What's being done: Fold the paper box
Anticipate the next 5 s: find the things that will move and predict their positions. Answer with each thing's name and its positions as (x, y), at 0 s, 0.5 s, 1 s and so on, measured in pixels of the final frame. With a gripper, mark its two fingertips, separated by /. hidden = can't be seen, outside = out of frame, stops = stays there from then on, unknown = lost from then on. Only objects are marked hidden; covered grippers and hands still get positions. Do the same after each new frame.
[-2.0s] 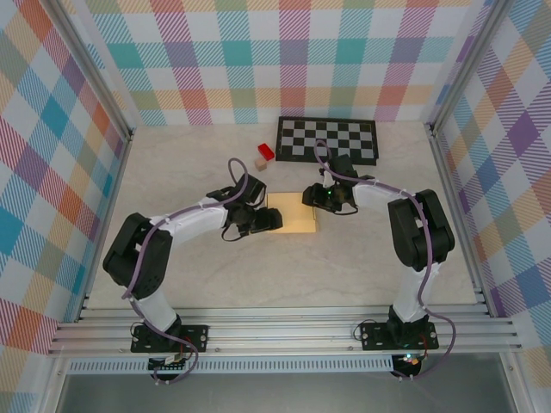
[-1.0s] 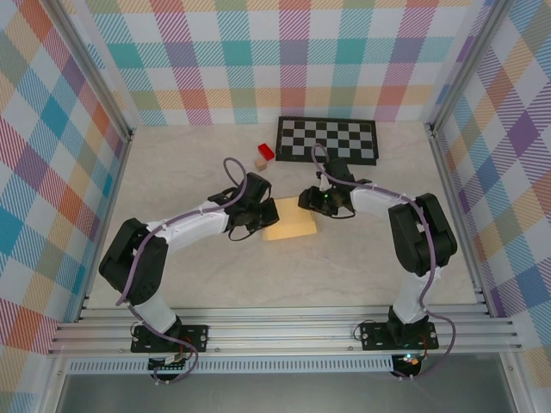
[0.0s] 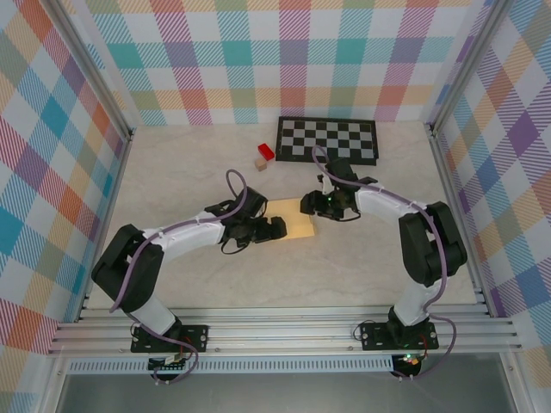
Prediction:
yellow paper box: (288, 219) (291, 217) (292, 217) (291, 213) (285, 208) (281, 203) stops
robot's left gripper: (256, 239)/(282, 233) (265, 239)/(283, 235) (274, 239)/(279, 238) (275, 238)/(279, 237) (265, 237)/(286, 233) (246, 214)/(268, 206) (249, 209)/(270, 202) (249, 210)/(270, 203) (252, 212)/(271, 203) stops
robot's right gripper: (303, 210)/(317, 213) (304, 222)/(318, 224) (303, 226)/(315, 229) (305, 230)/(317, 232) (305, 229)/(319, 230) (312, 202)/(327, 202) (304, 196)/(318, 195) (300, 208)/(312, 209) (293, 209)/(302, 211) (299, 213)/(312, 214) (291, 211)/(303, 214)

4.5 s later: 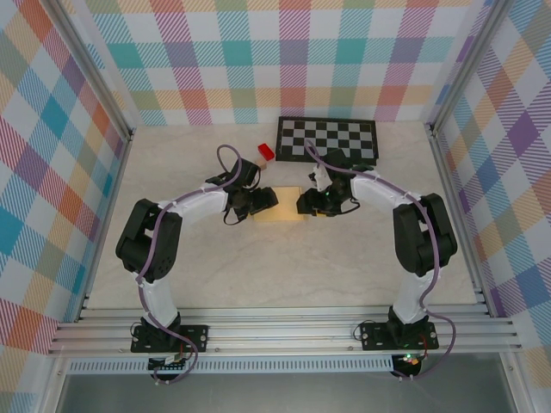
robot's right gripper: (299, 213)/(312, 214) (291, 211)/(303, 214) (292, 215)/(298, 218) (293, 217)/(302, 222) (293, 220)/(303, 227) (289, 220)/(298, 227) (292, 222)/(295, 224) (295, 226)/(296, 226) (291, 218)/(302, 228) (291, 222)/(299, 229) (292, 221)/(292, 221)

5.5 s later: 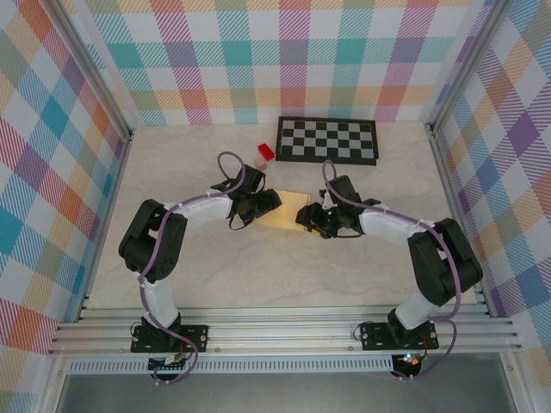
yellow paper box: (282, 210) (282, 209) (284, 209) (286, 210) (287, 209) (290, 204) (291, 201) stops
robot's left gripper: (258, 215)/(276, 205) (254, 216)/(273, 207) (257, 217)/(267, 213) (261, 221)/(267, 218) (262, 222)/(267, 220) (265, 218)/(271, 216) (268, 203)/(276, 200) (263, 219)/(275, 216) (271, 216)/(279, 213) (271, 214)/(277, 213) (270, 211)/(275, 211)
robot's right gripper: (297, 223)/(308, 229) (301, 222)/(314, 225) (298, 214)/(311, 215) (300, 218)/(313, 219) (301, 217)/(313, 218) (308, 217)/(321, 217) (306, 202)/(320, 202) (305, 184)/(319, 184) stops

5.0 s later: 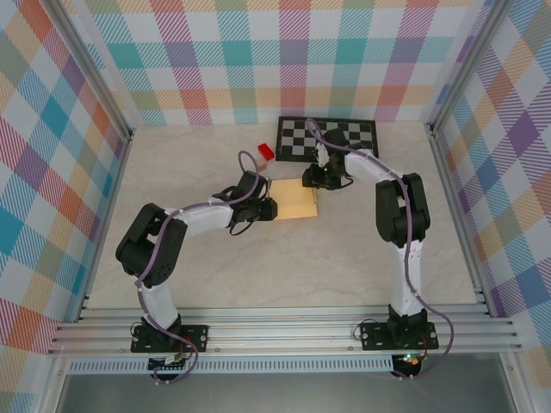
robot's left gripper: (270, 211)/(275, 211) (270, 209)/(276, 211) (271, 211)/(273, 212) (269, 218)/(276, 219) (271, 220)/(274, 220) (265, 212)/(271, 213) (265, 212)/(273, 213) (263, 201)/(271, 201) (270, 210)/(276, 210) (272, 204)/(278, 204) (268, 199)/(274, 199)
robot's right gripper: (305, 186)/(316, 188) (306, 186)/(316, 187) (306, 186)/(316, 187) (306, 185)/(316, 186) (307, 185)/(317, 187) (309, 185)/(318, 186) (309, 185)/(318, 186) (309, 185)/(318, 186) (309, 185)/(318, 186) (311, 185)/(321, 185) (316, 188)/(330, 188)

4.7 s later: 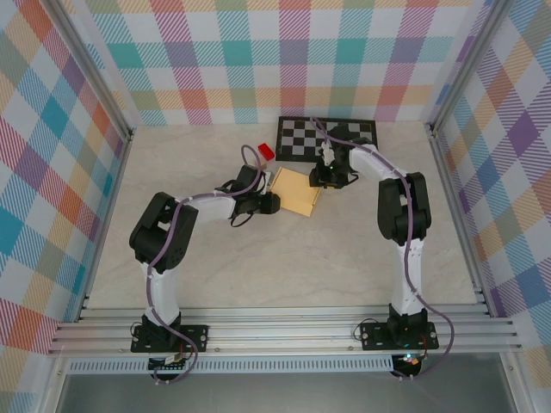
yellow paper box: (295, 192) (297, 192) (297, 193) (299, 194) (300, 195) (299, 200) (300, 205) (301, 205) (302, 205) (302, 206) (300, 209)
robot's left gripper: (270, 203)/(277, 204) (265, 198)/(271, 198) (268, 201)/(272, 200) (272, 201)/(275, 200) (279, 197)/(281, 196) (272, 201)/(277, 200) (273, 231)/(274, 230) (289, 230)/(290, 230) (298, 229)/(298, 229) (300, 229)/(300, 229) (287, 221)/(288, 221)
robot's right gripper: (312, 186)/(324, 187) (317, 184)/(331, 184) (300, 175)/(312, 175) (297, 179)/(306, 179) (298, 187)/(307, 187) (301, 191)/(311, 193) (304, 194)/(316, 197) (305, 196)/(316, 199) (304, 197)/(315, 200) (306, 195)/(316, 200) (301, 201)/(313, 204)

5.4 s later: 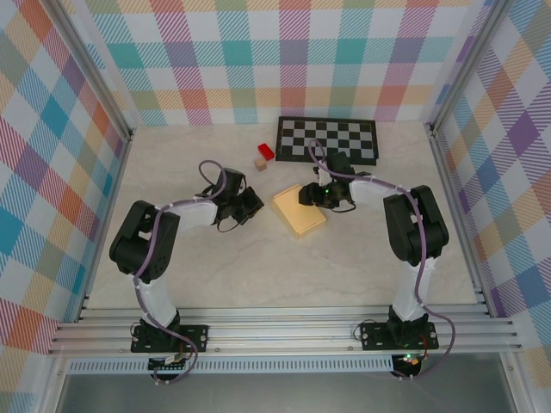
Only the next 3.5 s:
robot's left gripper: (262, 207)/(262, 207) (268, 206)/(269, 205) (274, 199)/(275, 199) (277, 202)/(277, 202) (260, 202)/(261, 201) (195, 190)/(211, 183) (171, 213)/(191, 208) (178, 206)/(206, 204)
robot's right gripper: (300, 202)/(312, 204) (296, 205)/(306, 206) (297, 205)/(306, 205) (300, 205)/(310, 205) (297, 193)/(309, 191) (335, 186)/(353, 186) (365, 207)/(392, 210) (362, 208)/(390, 208)

